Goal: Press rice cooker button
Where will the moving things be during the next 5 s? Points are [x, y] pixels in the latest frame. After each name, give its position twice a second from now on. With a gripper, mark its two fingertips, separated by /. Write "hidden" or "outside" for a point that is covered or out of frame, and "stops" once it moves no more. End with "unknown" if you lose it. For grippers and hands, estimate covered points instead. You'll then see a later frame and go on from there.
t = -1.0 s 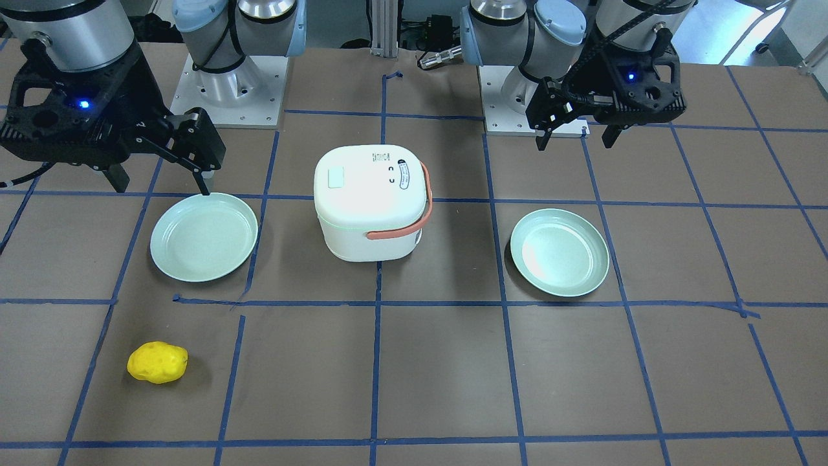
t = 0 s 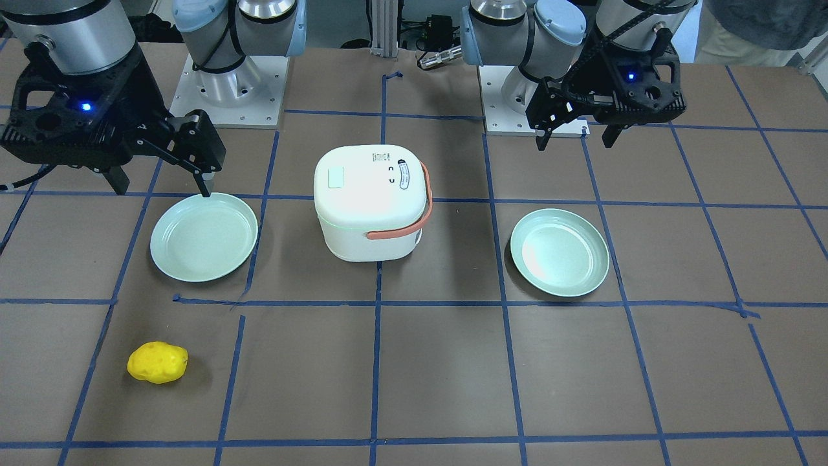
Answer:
robot's right gripper: [205, 192]/[127, 188] [205, 192]/[128, 188] [206, 191]/[130, 188] [199, 192]/[164, 191] [244, 178]/[244, 178] [299, 176]/[299, 176] [322, 178]/[322, 178] [329, 177]/[329, 177] stops

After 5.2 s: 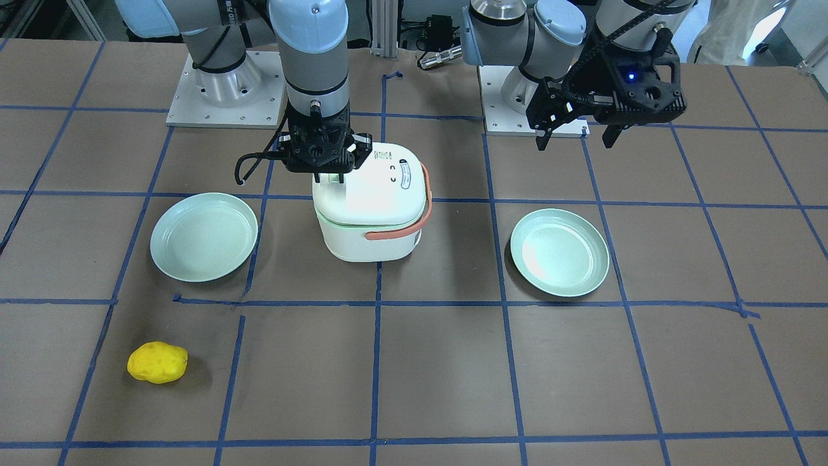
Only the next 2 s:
white rice cooker lid: [371, 183] [381, 165] [395, 157] [410, 150] [419, 146]
robot's right gripper: [336, 180]/[319, 180] [326, 175]/[266, 173] [264, 178]/[196, 178] [227, 180]/[156, 179] [222, 180]/[151, 176]

